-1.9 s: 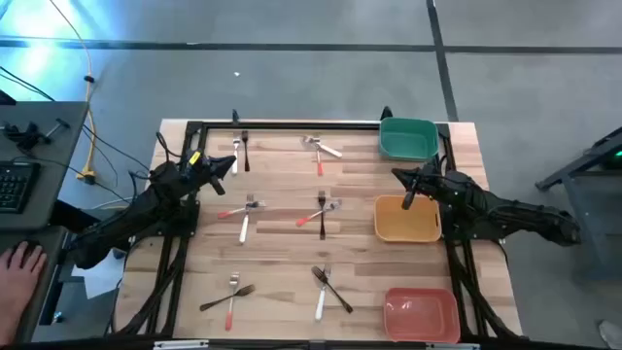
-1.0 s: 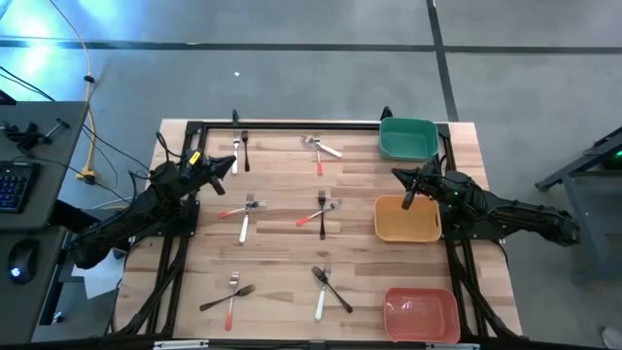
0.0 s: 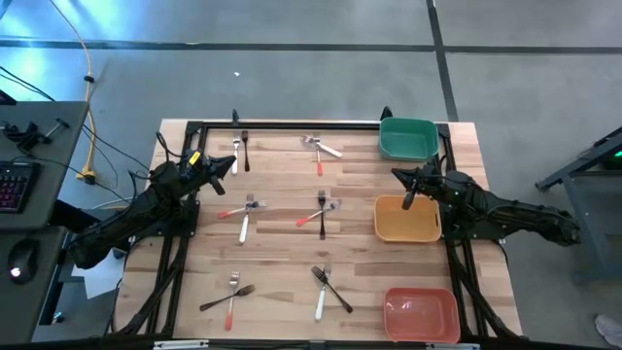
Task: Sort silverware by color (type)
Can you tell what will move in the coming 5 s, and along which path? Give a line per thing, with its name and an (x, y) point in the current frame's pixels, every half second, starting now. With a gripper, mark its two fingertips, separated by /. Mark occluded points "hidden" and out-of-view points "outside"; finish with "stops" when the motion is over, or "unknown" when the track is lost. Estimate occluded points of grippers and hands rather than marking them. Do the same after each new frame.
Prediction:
red-handled fork: (319, 213) (319, 213) (319, 213) (319, 213) (319, 213) (319, 213) (319, 213) (319, 213) (318, 213) (319, 214) (336, 196)
black fork: (322, 215) (322, 215) (322, 215) (322, 215) (322, 215) (322, 215) (322, 215) (322, 215) (322, 215) (328, 216) (338, 218)
robot's right gripper: (391, 171)/(391, 171) (412, 146)/(412, 146) (352, 153)/(352, 153) (316, 189)/(316, 189) (308, 204)/(308, 204) (312, 210)/(311, 204) (320, 216)/(318, 209) (316, 215)/(316, 214) (317, 218)/(316, 215) (318, 217)/(318, 217) (324, 206)/(324, 206)

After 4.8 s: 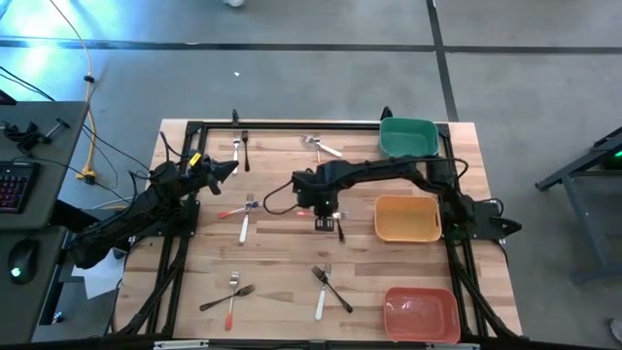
red-handled fork: (322, 214) (357, 169) (392, 124) (401, 123) (402, 134) (403, 142) (402, 146) (401, 146) hidden hidden hidden
robot's left gripper: (239, 163)/(239, 163) (239, 163)/(239, 163) (239, 163)/(239, 163) (239, 163)/(239, 163) (239, 163)/(239, 163) (237, 160)/(237, 160) (235, 157)/(235, 157) (241, 157)/(241, 157) (243, 161)/(244, 161) (232, 161)/(239, 163) (241, 148)/(249, 149)
robot's right gripper: (320, 216)/(320, 216) (357, 162)/(357, 162) (394, 116)/(394, 116) (405, 139)/(405, 139) (399, 137)/(399, 137) (399, 142)/(399, 141) (405, 146)/(407, 143) (374, 126)/(374, 126) (345, 142)/(345, 142) (337, 156)/(337, 156) (336, 155)/(336, 155)

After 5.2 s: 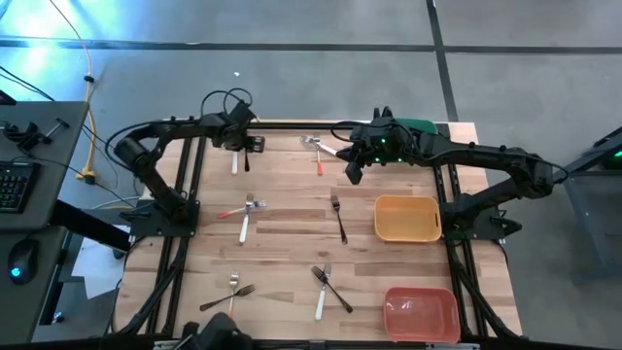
black fork: (246, 151) (260, 148) (275, 145) (279, 142) (282, 151) (283, 155) (320, 170) (365, 187) (395, 212) (401, 220) (401, 221)
robot's left gripper: (243, 148)/(251, 149) (250, 151)/(251, 151) (278, 143)/(278, 143) (281, 141)/(281, 141) (283, 149)/(283, 149) (286, 154)/(286, 154) (287, 156)/(285, 157) (288, 159)/(287, 161) (290, 160)/(289, 160) (290, 161)/(290, 161) (281, 165)/(281, 166)
robot's right gripper: (336, 155)/(336, 155) (336, 159)/(336, 159) (323, 170)/(323, 170) (290, 161)/(294, 156) (280, 162)/(283, 158) (279, 164)/(279, 164) (287, 160)/(287, 160) (360, 192)/(360, 192) (410, 224)/(410, 224) (413, 230)/(413, 229) (405, 222)/(408, 219)

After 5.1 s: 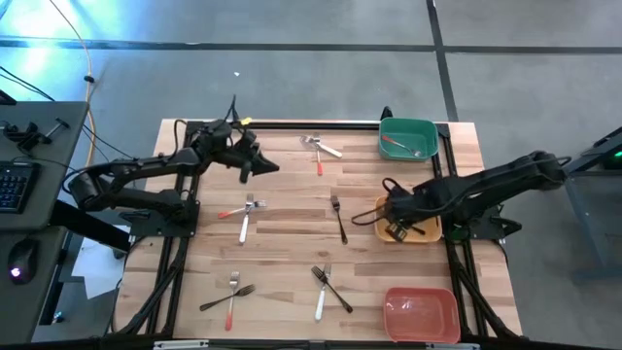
white-handled fork: (323, 147) (323, 147) (323, 147) (323, 147) (323, 147) (323, 147) (323, 146) (325, 148) (323, 153) (338, 196) hidden
robot's left gripper: (279, 170)/(279, 170) (264, 188)/(264, 189) (265, 193)/(266, 193) (265, 188)/(265, 188) (263, 194)/(263, 194) (263, 195)/(263, 195) (262, 193)/(262, 193) (262, 193)/(262, 193) (263, 196)/(263, 196) stops
robot's right gripper: (396, 219)/(397, 217) (351, 237)/(351, 237) (332, 217)/(332, 217) (313, 196)/(313, 196) (319, 159)/(319, 159) (325, 149)/(325, 148) (326, 154)/(330, 149) (329, 152)/(330, 151) (328, 158)/(329, 157) (333, 200)/(333, 200) (392, 280)/(393, 279)

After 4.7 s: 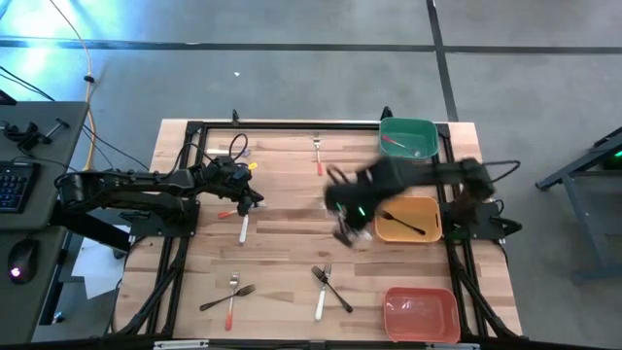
white-handled fork: (350, 223) hidden hidden hidden hidden (415, 313) stops
robot's left gripper: (263, 199)/(263, 199) (263, 197)/(263, 197) (262, 191)/(262, 191) (258, 194)/(258, 194) (266, 211)/(266, 211) (259, 238)/(259, 238) (234, 264)/(234, 264) (223, 301)/(224, 304) stops
robot's right gripper: (356, 229)/(357, 229) (420, 307)/(420, 306) (434, 316)/(434, 316) (427, 316)/(427, 310) (431, 315)/(431, 311) (363, 275)/(363, 275) (326, 249)/(326, 249) (323, 232)/(323, 232) (324, 233)/(324, 233) (324, 231)/(324, 231) (324, 212)/(324, 212)

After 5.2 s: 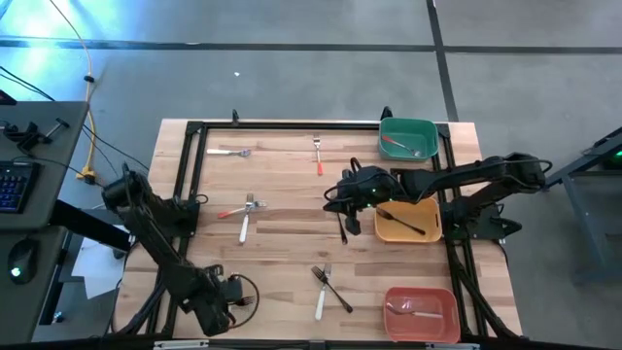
black fork: (225, 303) (225, 303) (231, 301) (279, 239) (297, 195) (296, 178) (301, 169) (313, 158) (380, 168) (403, 198) (409, 220)
robot's left gripper: (224, 300)/(225, 308) (223, 302)/(223, 307) (233, 302)/(233, 302) (289, 240)/(289, 240) (302, 201)/(302, 201) (296, 184)/(296, 184) (297, 175)/(297, 175) (298, 170)/(297, 172) (298, 165)/(298, 167) stops
robot's right gripper: (324, 209)/(324, 209) (323, 207)/(323, 207) (331, 199)/(331, 199) (327, 196)/(327, 196) (322, 178)/(323, 176) (299, 174)/(302, 169) (287, 168)/(288, 166) (297, 159)/(297, 159) (368, 173)/(368, 173) (400, 203)/(400, 203) (409, 221)/(409, 221)

